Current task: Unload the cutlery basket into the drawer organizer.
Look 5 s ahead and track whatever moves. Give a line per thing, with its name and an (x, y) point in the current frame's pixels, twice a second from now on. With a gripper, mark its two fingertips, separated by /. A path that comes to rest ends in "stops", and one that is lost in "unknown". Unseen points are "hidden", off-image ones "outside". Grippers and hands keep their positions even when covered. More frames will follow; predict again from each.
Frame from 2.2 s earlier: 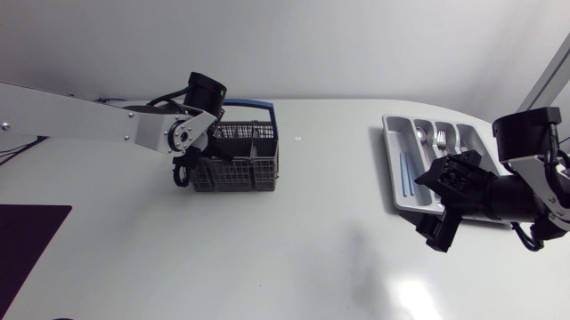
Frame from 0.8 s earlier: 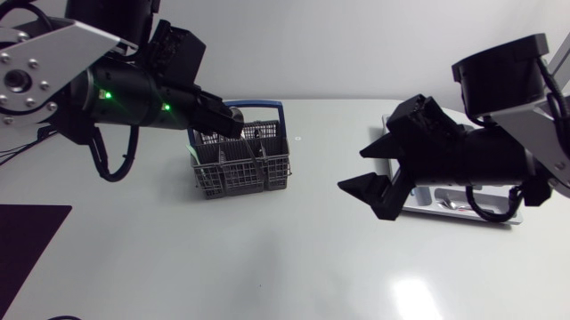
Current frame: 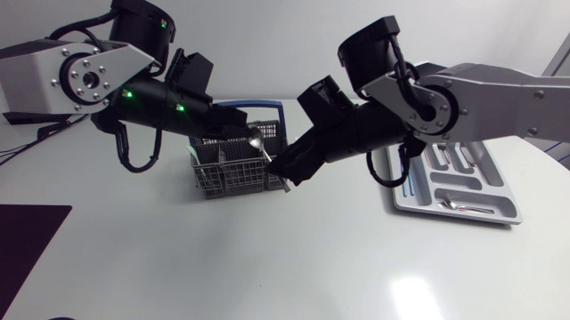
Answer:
small metal spoon: (268, 156) (271, 160) (273, 160) (273, 161) (287, 176) (369, 184) (433, 192) (469, 201) (465, 207) stops
robot's left gripper: (246, 137)/(246, 137) (249, 138)/(249, 138) (251, 140)/(251, 140) (250, 140)/(251, 140) (222, 104)/(240, 102) (162, 102)/(184, 102) (165, 131)/(185, 130) (171, 153)/(190, 152) (175, 158)/(195, 157) (181, 147)/(195, 146) (181, 152)/(192, 151)
robot's right gripper: (259, 171)/(283, 152) (257, 159)/(270, 149) (255, 158)/(262, 153) (258, 160)/(259, 160) (262, 187)/(262, 187) (369, 187)/(369, 187) (446, 194)/(446, 194) (461, 199)/(462, 198) (467, 206)/(472, 184) (451, 209)/(460, 180) (441, 216)/(450, 185)

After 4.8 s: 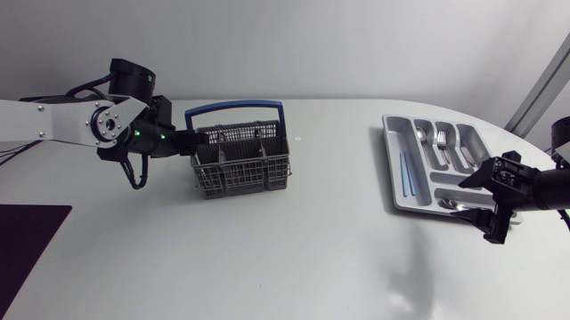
light green plastic spoon: (199, 165) (199, 165) (203, 164) (210, 161) (233, 166) (260, 173) (286, 182) (293, 189) (291, 191) (367, 186) (451, 182)
robot's left gripper: (182, 152)/(194, 151) (184, 154)/(192, 154) (188, 151)/(191, 150) (203, 144)/(204, 144) (210, 102)/(212, 103) (259, 144)/(259, 144) (283, 169)/(283, 169) (288, 174)/(288, 174) (287, 175)/(288, 176) (248, 119)/(268, 130) (205, 122)/(232, 137)
robot's right gripper: (445, 213)/(454, 183) (441, 218)/(450, 187) (439, 222)/(448, 191) (438, 221)/(447, 189) (413, 211)/(424, 175) (355, 202)/(364, 167) (294, 211)/(301, 177) (281, 197)/(285, 180) (279, 193)/(279, 191) (330, 196)/(330, 196) (461, 169)/(461, 169)

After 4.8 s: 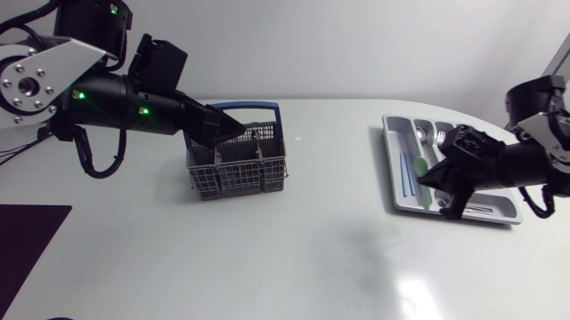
gray cutlery basket with blue handle: (235, 156) (235, 156) (235, 156) (235, 156) (235, 156) (237, 156) (241, 156) (259, 165) (270, 171) stops
light green plastic spoon: (424, 181) (492, 184) (467, 206) stops
robot's left gripper: (216, 122)/(241, 135) (196, 125)/(225, 141) (184, 137)/(212, 152) (164, 143)/(193, 156) (149, 168)/(176, 175) (162, 159)/(185, 163) (176, 161)/(193, 164) (196, 165)/(212, 169) (201, 170)/(218, 176) (198, 169)/(215, 175) (179, 160)/(200, 166)
robot's right gripper: (412, 179)/(412, 179) (483, 181)/(483, 181) (471, 204)/(480, 193) (470, 190)/(497, 161) (365, 156)/(392, 133) (295, 152)/(317, 140) (282, 149)/(289, 146) (303, 172)/(308, 169) (314, 174)/(320, 172) (311, 176)/(316, 174) (325, 175)/(341, 168)

